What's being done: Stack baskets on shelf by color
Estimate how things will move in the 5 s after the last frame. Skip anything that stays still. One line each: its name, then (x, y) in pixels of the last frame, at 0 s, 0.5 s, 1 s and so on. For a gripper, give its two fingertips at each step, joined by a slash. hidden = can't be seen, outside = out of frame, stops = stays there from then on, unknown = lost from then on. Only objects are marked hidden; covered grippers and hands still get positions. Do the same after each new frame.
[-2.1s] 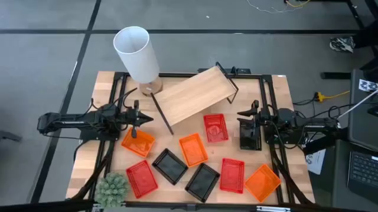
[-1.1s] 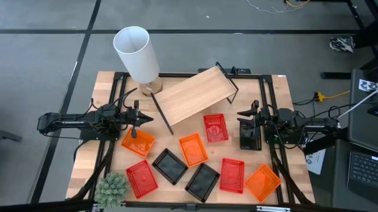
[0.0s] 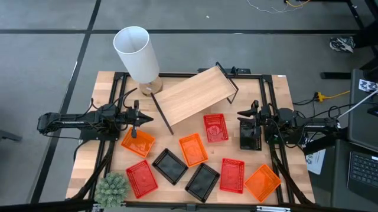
robot's left gripper: (153, 119)/(153, 119) (153, 119)/(153, 119) (151, 114)/(151, 114) (148, 104)/(148, 104) (148, 97)/(148, 97) (149, 109)/(149, 109) (145, 107)/(144, 109) (156, 119)/(155, 121) (153, 157)/(153, 159) (145, 149)/(146, 151) (150, 151)/(152, 153)
robot's right gripper: (237, 118)/(237, 113) (238, 126)/(236, 121) (238, 126)/(236, 121) (237, 125)/(236, 121) (236, 119)/(236, 114) (236, 120)/(236, 116) (236, 123)/(236, 119) stops

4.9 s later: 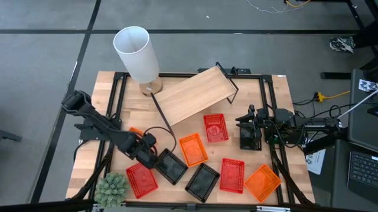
orange plastic basket: (138, 142) (138, 142) (138, 142) (139, 139) (152, 124) (172, 101) (177, 103) (177, 104) (176, 103) stops
robot's left gripper: (149, 152)/(151, 154) (150, 147)/(153, 149) (150, 149)/(152, 150) (148, 150)/(148, 150) (162, 135)/(162, 135) (181, 110)/(181, 110) (180, 117)/(180, 117) (179, 115)/(179, 116) (180, 114)/(181, 116) (185, 111)/(187, 113) (166, 139)/(165, 142)

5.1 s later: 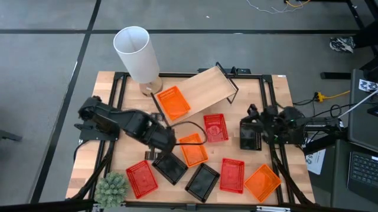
black plastic basket: (250, 136) (250, 136) (250, 136) (250, 136) (250, 136) (250, 136) (248, 128) (233, 96) (218, 80) stops
robot's left gripper: (162, 136)/(162, 139) (155, 130)/(156, 133) (160, 135)/(160, 138) stops
robot's right gripper: (245, 125)/(242, 121) (267, 128)/(263, 122) (254, 141)/(254, 137) (249, 155)/(249, 149) (249, 152)/(249, 146) (248, 150)/(249, 147) (244, 144)/(244, 144) (231, 108)/(231, 108) (222, 94)/(222, 94) (222, 97)/(222, 97) (225, 93)/(224, 91)

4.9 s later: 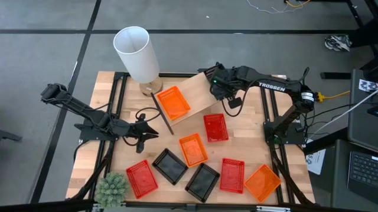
red plastic basket: (216, 128) (216, 128) (216, 128) (216, 128) (216, 128) (215, 130) (209, 117) (200, 92) (198, 90) (196, 92) (196, 93)
robot's right gripper: (225, 93)/(225, 92) (225, 96)/(223, 91) (223, 115)/(223, 110) (220, 137)/(220, 132) (218, 143)/(218, 137) (217, 144)/(217, 143) (212, 133)/(212, 133) (206, 104)/(206, 104) (207, 104)/(207, 104) (205, 103)/(205, 103) (204, 105)/(204, 104)

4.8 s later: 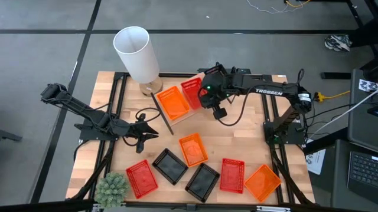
red plastic basket: (232, 175) (232, 175) (232, 175) (232, 175) (232, 173) (233, 171) (232, 162) (230, 141) (222, 105) (202, 81) (198, 87)
robot's right gripper: (204, 105)/(204, 105) (205, 105)/(204, 102) (208, 106)/(206, 102) (231, 145)/(231, 141) (231, 187)/(231, 182) (232, 191)/(232, 187) (232, 178)/(232, 174) (232, 153)/(232, 153) (222, 118)/(222, 118) (208, 96)/(208, 96) (207, 99)/(207, 99)

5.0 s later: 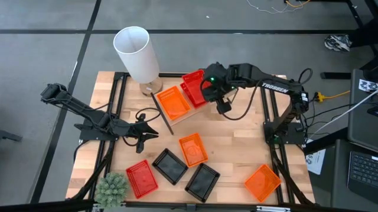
orange plastic basket: (262, 183) (262, 183) (262, 183) (262, 183) (262, 183) (262, 182) (261, 179) (238, 158) (221, 148) stops
robot's right gripper: (207, 99)/(207, 99) (204, 101)/(204, 100) (205, 101)/(204, 99) (210, 105)/(209, 103) (234, 154)/(234, 152) (258, 190)/(258, 188) (255, 176)/(256, 175) (229, 149)/(229, 147) (217, 147)/(217, 145) (211, 170)/(210, 168) (204, 177)/(203, 175)

